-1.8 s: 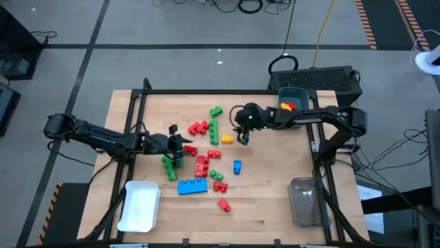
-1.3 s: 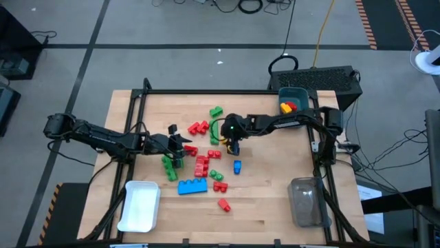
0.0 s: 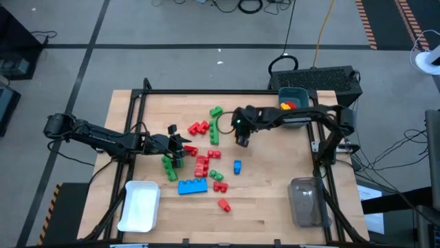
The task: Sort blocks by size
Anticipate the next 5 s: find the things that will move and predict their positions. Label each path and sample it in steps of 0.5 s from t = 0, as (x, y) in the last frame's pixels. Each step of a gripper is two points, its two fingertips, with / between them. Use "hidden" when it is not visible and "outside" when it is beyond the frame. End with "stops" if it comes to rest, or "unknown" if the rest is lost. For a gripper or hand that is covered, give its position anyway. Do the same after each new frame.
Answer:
robot's right gripper: (238, 130)/(240, 125) (257, 104)/(260, 100) (281, 102)/(287, 100) (289, 104)/(295, 103) (292, 104)/(297, 102) (289, 105)/(297, 103) (275, 105)/(282, 102) (257, 113)/(262, 109) (247, 136)/(250, 130) (236, 161)/(237, 154) (236, 170)/(236, 158)

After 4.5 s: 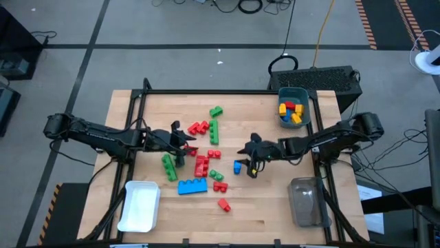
small blue block: (237, 167) (237, 167) (238, 167) (239, 167) (244, 157) (257, 133) hidden hidden hidden hidden hidden
robot's left gripper: (197, 140)/(198, 147) (198, 138)/(199, 146) (198, 137)/(199, 145) (198, 137)/(199, 145) (198, 137)/(199, 145) (197, 138)/(198, 146) (196, 138)/(197, 146) (196, 139)/(197, 146) (195, 138)/(196, 146) (191, 140)/(193, 147) (180, 143)/(183, 150)
robot's right gripper: (236, 161)/(237, 154) (236, 170)/(236, 158) (234, 174)/(235, 160) (235, 173)/(236, 162) (237, 165)/(238, 154) (252, 133)/(258, 123) (267, 116)/(276, 109) (284, 106)/(295, 102) (288, 104)/(299, 100) (283, 101)/(296, 98) (254, 106)/(265, 101)

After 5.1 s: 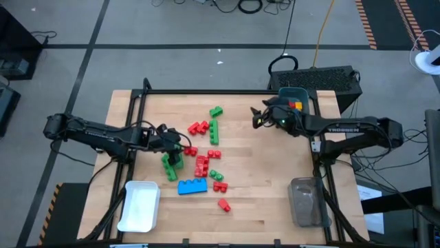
robot's left gripper: (179, 141)/(183, 149) (185, 140)/(187, 152) (190, 143)/(190, 155) (190, 145)/(190, 155) (191, 146)/(191, 153) (191, 146)/(191, 153) (191, 145)/(192, 152) (190, 145)/(191, 149) (188, 145)/(189, 150) (194, 149)/(194, 154) (197, 160)/(196, 166)
robot's right gripper: (251, 107)/(261, 101) (244, 113)/(253, 105) (243, 115)/(252, 107) (243, 116)/(252, 108) (243, 117)/(252, 108) (243, 118)/(252, 109) (243, 119)/(252, 110) (243, 120)/(252, 110) (241, 122)/(249, 113) (228, 168)/(230, 155) (224, 197)/(224, 183)

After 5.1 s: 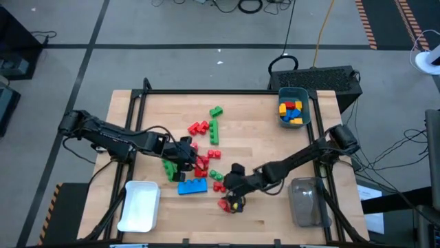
small red block: (224, 205) hidden hidden hidden hidden hidden hidden hidden hidden hidden (291, 109)
robot's left gripper: (197, 162)/(196, 167) (194, 163)/(193, 168) (194, 164)/(193, 169) (193, 166)/(192, 172) (193, 166)/(192, 171) (193, 165)/(192, 171) (193, 165)/(192, 171) (192, 165)/(192, 170) (191, 165)/(190, 170) (185, 163)/(185, 169) (185, 162)/(184, 168)
robot's right gripper: (221, 198)/(223, 185) (217, 204)/(224, 194) (219, 208)/(228, 199) (221, 208)/(229, 200) (223, 205)/(227, 201) (232, 197)/(236, 192) (250, 175)/(254, 171) (259, 148)/(263, 144) (265, 120)/(270, 116) (280, 97)/(285, 94) (286, 105)/(291, 103)

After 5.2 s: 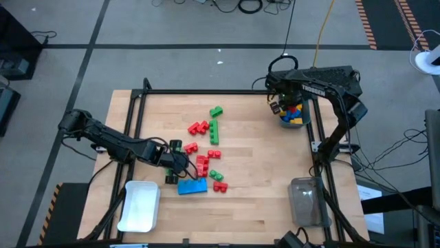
red two-stud block: (214, 154) (214, 154) (214, 154) (214, 154) (214, 154) (214, 154) (214, 154) (213, 153) (208, 153) (202, 155) (199, 156)
robot's left gripper: (185, 161)/(185, 166) (186, 158)/(186, 163) (189, 158)/(189, 163) (194, 159)/(194, 164) (197, 155)/(196, 160) (194, 144)/(195, 152) (195, 146)/(195, 154) (199, 147)/(199, 155) (201, 147)/(200, 156) (200, 147)/(199, 158) (199, 148)/(198, 160)
robot's right gripper: (289, 109)/(294, 106) (287, 109)/(294, 106) (275, 100)/(283, 97) (252, 119)/(258, 113) (229, 146)/(233, 139) (221, 155)/(224, 148) (217, 160)/(220, 149) (217, 156)/(218, 151) (211, 157)/(212, 152) (207, 158)/(208, 153) (203, 160)/(204, 155)

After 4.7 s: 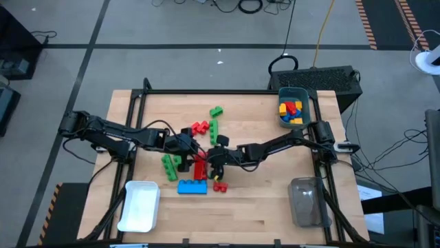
red two-stud block: (200, 156) (199, 156) (197, 158) (178, 157) (154, 173) (140, 188) (141, 196) (147, 196) (151, 195) stops
robot's left gripper: (200, 146)/(199, 160) (199, 150)/(198, 159) (195, 155)/(195, 159) (175, 155)/(175, 159) (150, 171)/(150, 174) (136, 184)/(136, 188) (133, 194)/(133, 198) (135, 195)/(135, 205) (136, 184)/(137, 194) (152, 165)/(154, 176) (167, 153)/(169, 164)
robot's right gripper: (205, 158)/(206, 153) (203, 160)/(204, 155) (202, 161)/(204, 152) (205, 152)/(209, 143) (197, 140)/(199, 131) (192, 143)/(193, 134) (190, 148)/(190, 139) (190, 148)/(190, 140) (192, 150)/(192, 141) stops

